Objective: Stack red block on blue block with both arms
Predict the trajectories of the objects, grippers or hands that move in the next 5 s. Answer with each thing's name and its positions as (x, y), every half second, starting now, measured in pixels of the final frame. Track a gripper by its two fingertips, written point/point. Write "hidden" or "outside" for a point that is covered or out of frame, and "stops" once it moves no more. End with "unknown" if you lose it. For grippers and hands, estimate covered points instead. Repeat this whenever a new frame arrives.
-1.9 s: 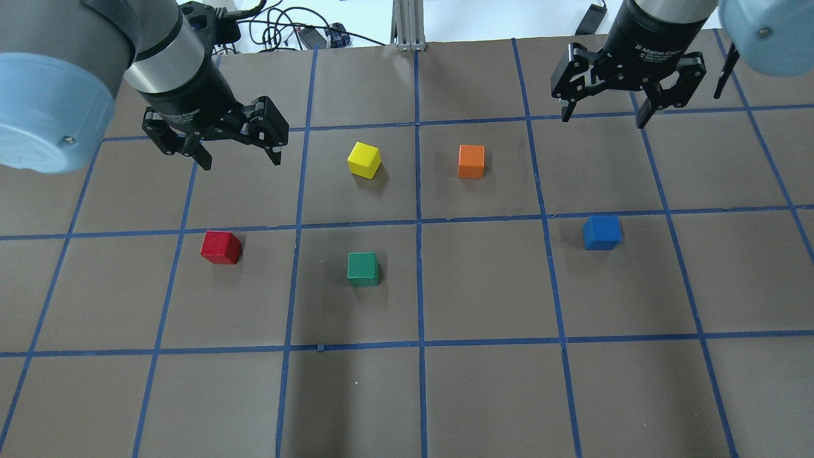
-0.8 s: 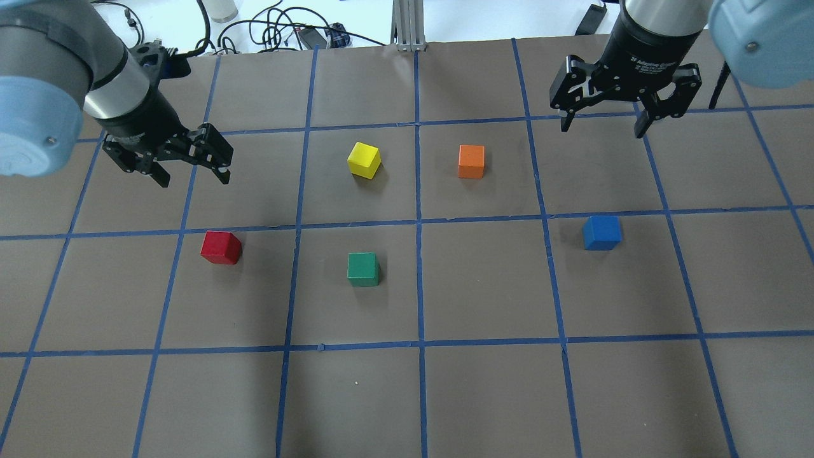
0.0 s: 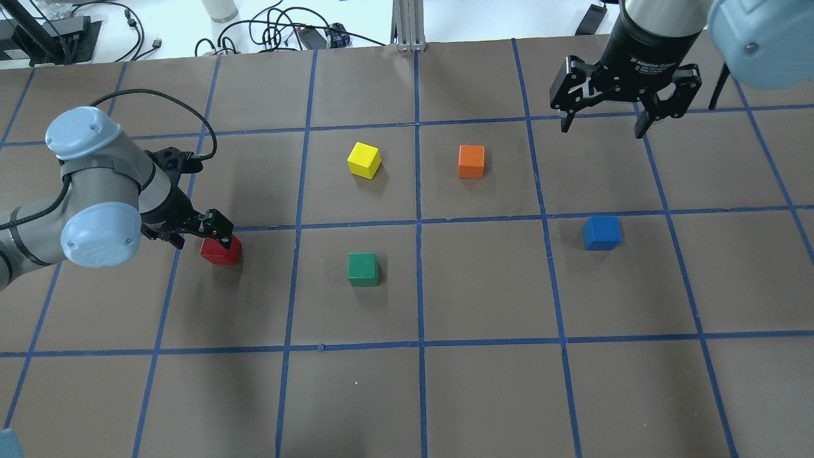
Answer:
red block: (221, 248) (221, 248) (223, 232) (268, 222) (346, 220) (424, 217) (443, 225) (450, 235) (458, 245) stops
robot's left gripper: (184, 244)/(227, 244) (199, 251)/(240, 251) (207, 242)/(232, 243) (244, 202)/(271, 206) (351, 191)/(380, 191) (416, 216)/(445, 214) (440, 233)/(467, 232) (442, 242)/(472, 242) (414, 217)/(463, 215) (316, 164)/(369, 161) (212, 141)/(271, 136)
robot's right gripper: (567, 127)/(634, 133) (567, 127)/(635, 133) (567, 127)/(635, 133) (568, 127)/(635, 133) (573, 127)/(640, 132) (575, 128)/(642, 132) (575, 129)/(643, 132) (575, 128)/(643, 131) (572, 130)/(640, 134) (536, 175)/(599, 187) (467, 212)/(520, 226)

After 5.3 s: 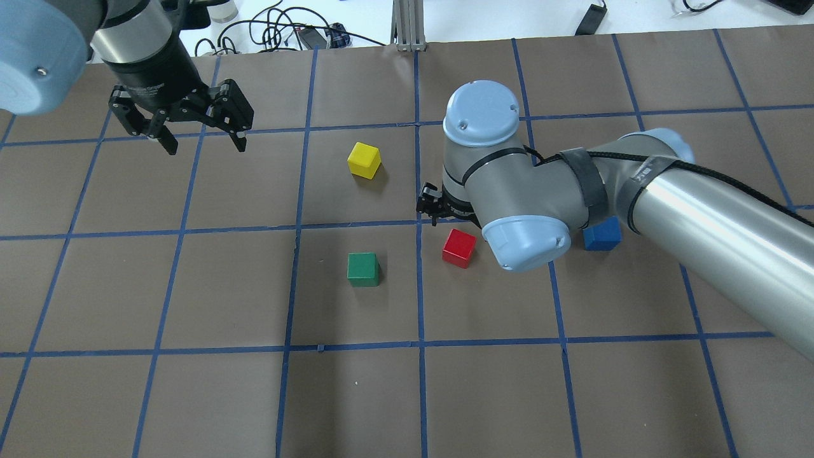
red block: (459, 247) (459, 247) (459, 248) (464, 248) (510, 228) (586, 208) (619, 214) (617, 219) (615, 219) (611, 219) (607, 220)
robot's left gripper: (179, 150)/(242, 147) (174, 163)/(237, 162) (175, 166)/(237, 165) (176, 168)/(238, 167) (177, 168)/(238, 167) (172, 167)/(234, 166) (174, 169)/(235, 167) stops
robot's right gripper: (441, 220)/(488, 234) (431, 217)/(475, 233) (439, 232)/(483, 247) (451, 240)/(481, 249) (492, 219)/(520, 224) (576, 198)/(607, 201) (608, 207)/(638, 210) (601, 215)/(631, 218) (601, 212)/(631, 214) (599, 213)/(629, 215) (590, 211)/(628, 214)

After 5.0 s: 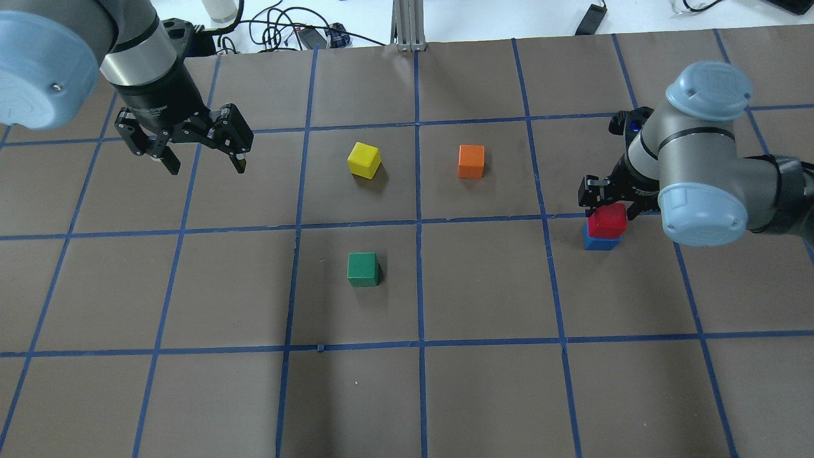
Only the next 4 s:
robot's left gripper: (180, 170)/(241, 169) (180, 170)/(241, 168) (178, 167)/(239, 164) (177, 165)/(240, 162) (173, 165)/(237, 161) (172, 164)/(237, 160) (184, 149)/(246, 143) (190, 131)/(253, 125) (212, 134)/(274, 131)
robot's right gripper: (590, 211)/(628, 214) (604, 194)/(653, 195) (593, 157)/(653, 158) (567, 142)/(633, 143) (571, 115)/(640, 119) (573, 106)/(642, 110) (565, 105)/(633, 110) stops

